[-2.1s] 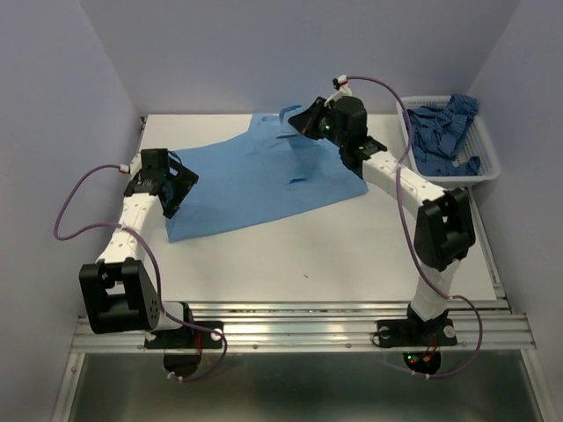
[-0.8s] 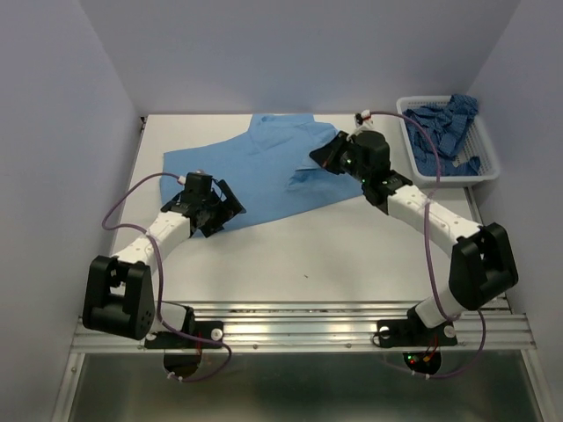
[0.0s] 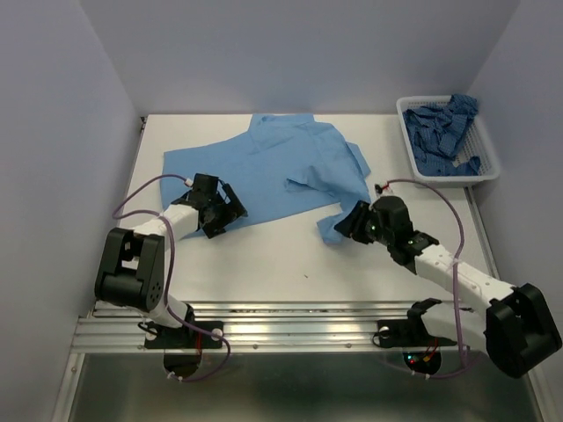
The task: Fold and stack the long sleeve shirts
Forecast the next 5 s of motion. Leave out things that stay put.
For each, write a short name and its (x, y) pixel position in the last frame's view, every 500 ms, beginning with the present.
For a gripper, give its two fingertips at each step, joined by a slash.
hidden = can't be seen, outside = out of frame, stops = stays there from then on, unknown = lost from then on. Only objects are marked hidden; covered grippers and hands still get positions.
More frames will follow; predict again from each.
robot's left gripper: (225, 230)/(247, 215) (266, 242)/(291, 233) (323, 227)/(350, 227) (331, 237)/(334, 237) (318, 228)/(318, 228) (236, 199)/(236, 199) (180, 174)/(180, 174) (172, 188)/(172, 188) (177, 192)/(177, 192) (170, 197)/(170, 197) (148, 214)/(172, 204)
robot's right gripper: (333, 226)/(342, 229) (378, 200)/(407, 214) (386, 207)/(417, 219) (390, 208)/(421, 220) (393, 209)/(424, 221) (395, 208)/(427, 220) (363, 201)/(394, 207) (336, 190)/(364, 194) (318, 204)/(342, 193) (320, 205)/(340, 188) (330, 193)/(352, 177)

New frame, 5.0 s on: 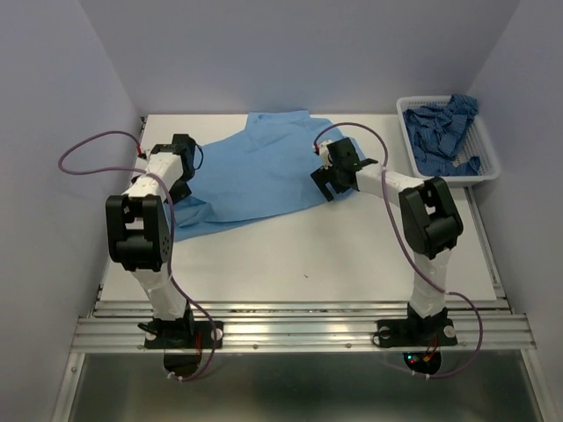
light blue long sleeve shirt: (260, 175) (260, 175) (260, 175) (260, 175) (260, 176) (260, 176) (260, 177) (274, 188) (287, 237) stops
robot's left gripper: (148, 214)/(172, 204) (155, 203)/(180, 185) (179, 243)/(201, 224) (183, 220)/(192, 213) (185, 211)/(185, 211) (168, 231)/(189, 218) (193, 201)/(216, 185) (218, 215)/(241, 203) (226, 253)/(253, 242) (312, 117)/(337, 126) (310, 150)/(330, 162)
robot's right gripper: (330, 193)/(352, 177) (320, 177)/(343, 161) (318, 185)/(341, 171) (320, 184)/(343, 170) (320, 185)/(343, 171) (324, 188)/(347, 174) (313, 190)/(336, 180) (332, 215)/(358, 213) (356, 259)/(383, 268) (354, 200)/(384, 207) (351, 206)/(380, 213)

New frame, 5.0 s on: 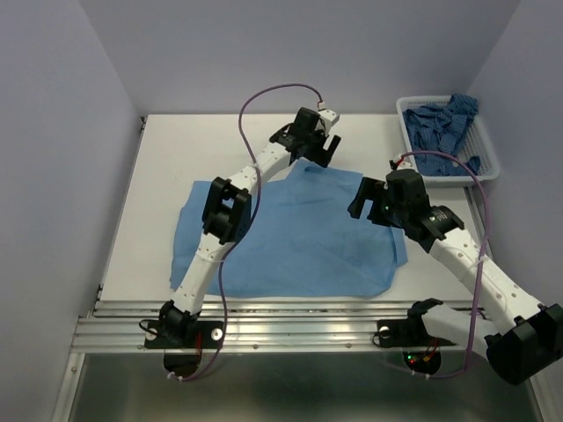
light blue long sleeve shirt: (290, 237) (290, 237) (291, 232) (295, 211) (296, 206) (299, 213) (297, 217) (297, 217) (297, 213) (297, 207) (288, 218)
robot's left gripper: (310, 150)/(330, 162) (311, 167)/(323, 176) (318, 168)/(318, 168) (322, 120)/(322, 120) (311, 168)/(311, 168) (302, 215)/(303, 215) (291, 191)/(313, 196) (227, 185)/(253, 181) (225, 196)/(249, 188) (217, 234)/(240, 222) (216, 211)/(239, 198)
robot's right gripper: (351, 206)/(380, 213) (351, 209)/(380, 216) (346, 231)/(374, 236) (345, 232)/(372, 238) (344, 232)/(372, 237) (325, 169)/(353, 170) (300, 166)/(324, 163) (308, 160)/(308, 160) (335, 97)/(335, 97) (365, 70)/(367, 70) (319, 135)/(320, 135)

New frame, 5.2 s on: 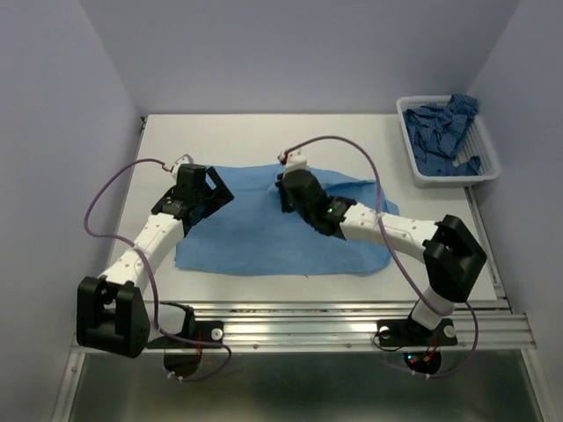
robot's left gripper: (206, 211)/(229, 196) (209, 214)/(233, 199) (271, 206)/(298, 207) (278, 202)/(304, 206) (283, 203)/(300, 206) (288, 197)/(288, 197) (272, 155)/(273, 155) (256, 169)/(256, 169) (216, 97)/(216, 97) (230, 111)/(230, 111) (236, 116)/(236, 116)
robot's right gripper: (282, 191)/(284, 190) (280, 248)/(304, 231) (318, 210)/(349, 207) (329, 214)/(360, 213) (337, 211)/(368, 212) (337, 219)/(367, 219) (329, 208)/(359, 207) (336, 206)/(366, 207) (337, 201)/(366, 202) (305, 199)/(328, 186) (256, 176)/(262, 168)

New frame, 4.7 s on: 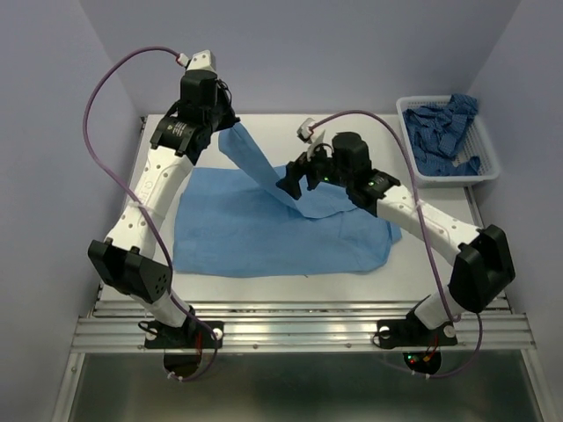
light blue long sleeve shirt: (280, 218) (281, 218) (289, 211) (291, 209) (290, 210) (291, 209) (285, 213) (280, 223) (280, 225) (280, 223) (282, 217)
robot's left gripper: (232, 112)/(232, 112) (224, 120)/(247, 114) (176, 142)/(202, 128) (191, 172)/(211, 161) (195, 171)/(208, 164) (202, 167)/(202, 167) (188, 165)/(188, 165) (197, 185)/(197, 185) (196, 187)/(196, 187) (197, 191)/(197, 191) (191, 164)/(191, 164)
robot's right gripper: (275, 184)/(293, 162) (263, 162)/(263, 162) (368, 105)/(368, 105) (368, 100)/(368, 100) (352, 121)/(352, 121) (354, 118)/(354, 117) (369, 105)/(370, 104) (381, 137)/(383, 136) (339, 189)/(365, 189) (345, 198)/(346, 198) (354, 127)/(354, 127)

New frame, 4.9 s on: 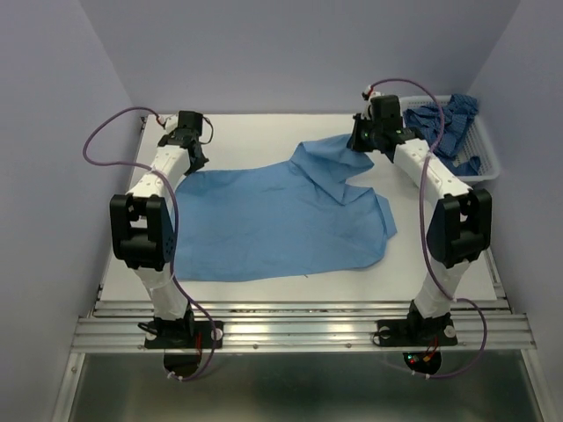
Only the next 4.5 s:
light blue long sleeve shirt: (281, 216) (286, 221) (287, 229) (284, 235) (284, 237) (284, 237) (283, 236) (281, 229) (281, 221) (281, 219)
robot's left gripper: (193, 169)/(193, 169) (185, 193)/(185, 193) (186, 220)/(186, 220) (183, 228)/(191, 223) (173, 218)/(196, 200) (195, 207)/(217, 192) (191, 208)/(213, 193) (189, 205)/(211, 191) (187, 199)/(210, 186) (190, 192)/(213, 180)
robot's right gripper: (349, 144)/(349, 144) (379, 159)/(379, 159) (388, 210)/(388, 210) (368, 254)/(368, 254) (355, 244)/(382, 248) (341, 196)/(367, 200) (345, 192)/(371, 193) (353, 192)/(354, 192) (365, 168)/(365, 168) (342, 171)/(367, 169)

